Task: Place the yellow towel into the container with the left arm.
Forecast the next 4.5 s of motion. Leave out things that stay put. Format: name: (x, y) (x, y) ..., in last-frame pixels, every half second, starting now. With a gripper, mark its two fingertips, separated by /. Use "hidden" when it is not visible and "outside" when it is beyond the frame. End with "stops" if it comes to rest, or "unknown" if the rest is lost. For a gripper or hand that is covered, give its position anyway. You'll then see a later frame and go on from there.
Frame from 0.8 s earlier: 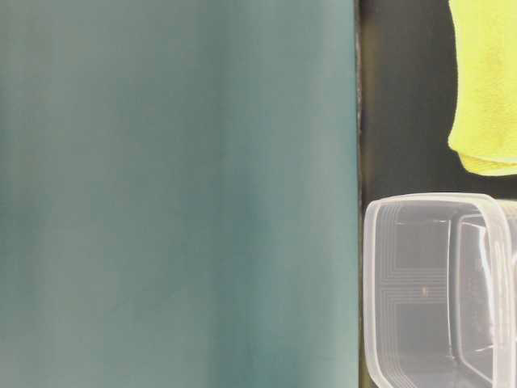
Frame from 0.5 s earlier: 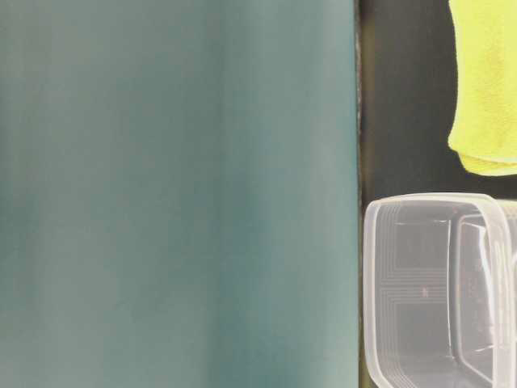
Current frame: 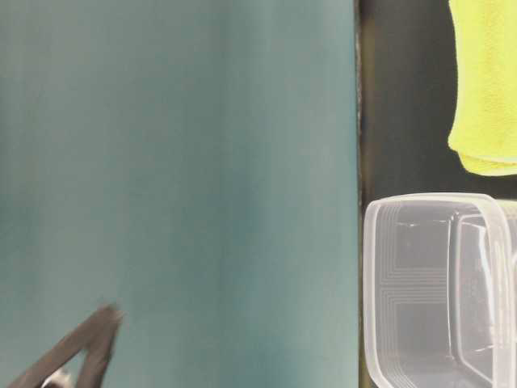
yellow towel: (487, 85) (487, 85) (487, 85) (487, 85) (493, 83) (439, 69) (355, 198) (328, 291) (411, 292) (464, 287)
black robot gripper: (115, 312)/(110, 307) (189, 160)/(184, 153) (389, 40)/(384, 31) (515, 42)/(515, 20) (515, 42)/(515, 37) (413, 28)/(408, 25) (330, 185)/(325, 182) (304, 298)/(300, 295) (264, 313)/(261, 297) (221, 318)/(220, 293)

